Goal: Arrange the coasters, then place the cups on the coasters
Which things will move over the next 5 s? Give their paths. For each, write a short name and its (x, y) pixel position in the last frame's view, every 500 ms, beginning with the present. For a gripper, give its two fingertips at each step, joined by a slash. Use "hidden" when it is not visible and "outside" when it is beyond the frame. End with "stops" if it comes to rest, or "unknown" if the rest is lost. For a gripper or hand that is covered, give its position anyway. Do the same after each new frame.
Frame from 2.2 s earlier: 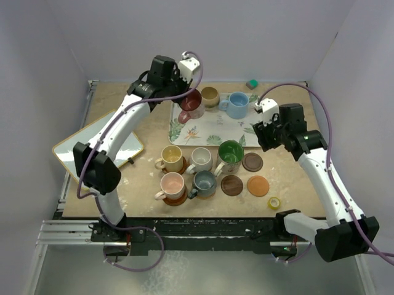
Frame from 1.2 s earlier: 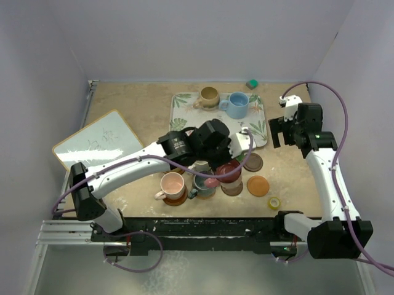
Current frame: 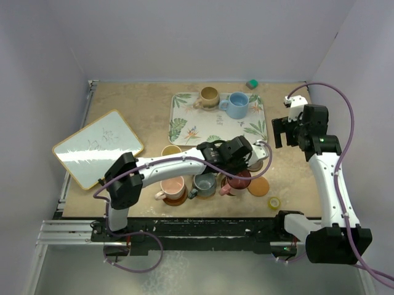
robot's left gripper: (237, 169)/(238, 171) (234, 167)/(235, 169) (235, 169)/(236, 170) (232, 170)/(233, 171) (232, 170)/(233, 171) (233, 169)/(235, 173) (235, 164)/(238, 170) (225, 137)/(231, 150) (192, 117)/(205, 133) (160, 105)/(179, 119) (137, 103)/(158, 112)
robot's right gripper: (277, 138)/(300, 133) (276, 138)/(300, 133) (275, 138)/(299, 133) (275, 139)/(299, 133) (275, 139)/(298, 133) (275, 139)/(298, 133) (274, 139)/(297, 133) (273, 139)/(295, 132) (264, 130)/(284, 123) (249, 117)/(268, 109) (243, 104)/(262, 98)

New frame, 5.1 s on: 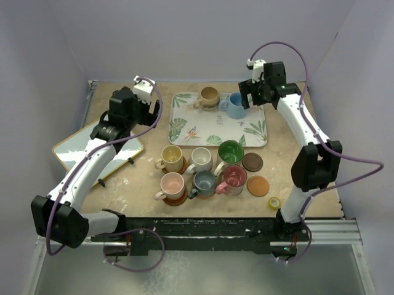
light blue mug: (236, 105) (236, 105) (236, 105) (236, 105) (236, 105) (237, 106) (238, 108) (252, 103) (270, 126) (269, 146) (266, 165)
robot's right gripper: (243, 104)/(261, 97) (240, 102)/(256, 98) (242, 99)/(252, 97) (243, 102)/(251, 101) (244, 102)/(250, 101) (245, 103)/(247, 102) (249, 103)/(250, 103) (265, 97)/(267, 96) (284, 120)/(286, 120) (282, 149)/(283, 148) (274, 164)/(275, 162)

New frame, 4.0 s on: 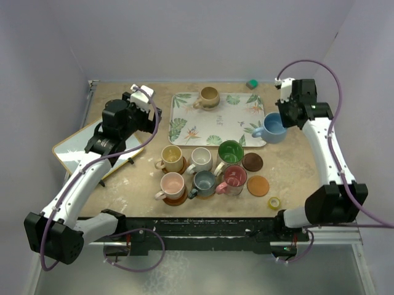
light blue mug: (272, 128) (269, 147) (266, 167) (263, 183) (262, 183) stops
robot's right gripper: (284, 122)/(286, 121) (281, 150)/(283, 149) (273, 164)/(274, 163) (266, 171)/(267, 170) (265, 171)/(266, 170) (264, 172)/(265, 171) (264, 173)/(265, 172) (264, 173)/(265, 172) (264, 173)/(265, 172) (263, 176)/(266, 172) (262, 173)/(272, 161)

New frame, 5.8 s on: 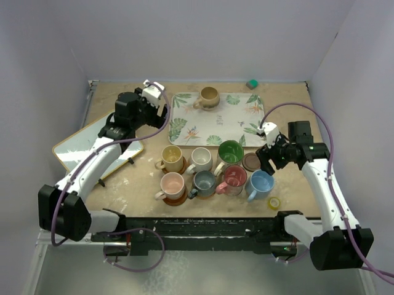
round tan mug: (208, 98) (208, 98) (209, 99) (210, 100) (219, 110) (228, 122) (230, 125) (230, 125) (231, 125) (231, 126) (238, 120)
robot's left gripper: (151, 104)/(169, 115) (169, 93)/(184, 101) (191, 84)/(205, 91) (202, 92)/(212, 97) (214, 102)/(220, 105) (227, 113)/(235, 118) (208, 101)/(220, 110) (173, 109)/(187, 120) (164, 112)/(180, 124) (162, 112)/(178, 124) (159, 110)/(175, 122)
robot's right gripper: (261, 168)/(273, 156) (260, 158)/(273, 149) (260, 156)/(274, 147) (261, 157)/(275, 148) (261, 156)/(275, 147) (261, 131)/(276, 126) (244, 119)/(258, 116) (238, 119)/(248, 117) (237, 124)/(244, 123) (241, 125)/(242, 125) (248, 118)/(249, 117)

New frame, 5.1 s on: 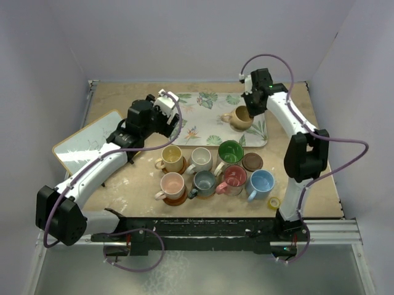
round tan mug: (240, 118) (260, 132) (266, 145) (264, 148) (261, 150) (259, 153) (257, 157) stops
robot's right gripper: (251, 115)/(253, 115) (273, 124)/(275, 123) (274, 138)/(275, 137) (267, 137)/(268, 136) (263, 139)/(264, 138) (260, 143)/(260, 141) (258, 147)/(258, 145) stops

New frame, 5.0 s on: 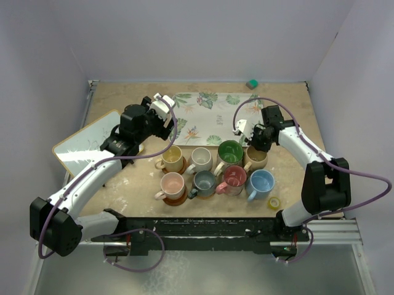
robot's left gripper: (157, 110)/(173, 123) (157, 110)/(173, 123) (157, 110)/(173, 123) (157, 110)/(173, 123) (157, 110)/(173, 123) (157, 109)/(173, 123) (157, 109)/(173, 123) (134, 104)/(155, 113) (102, 99)/(127, 101) (93, 103)/(121, 105) (93, 111)/(121, 113)
robot's right gripper: (256, 149)/(256, 147) (256, 148)/(256, 147) (256, 150)/(256, 148) (256, 151)/(257, 148) (257, 150)/(258, 147) (258, 149)/(259, 147) (258, 147)/(260, 143) (262, 136)/(270, 128) (272, 125)/(297, 119) (278, 131)/(305, 127) (279, 137)/(306, 133)

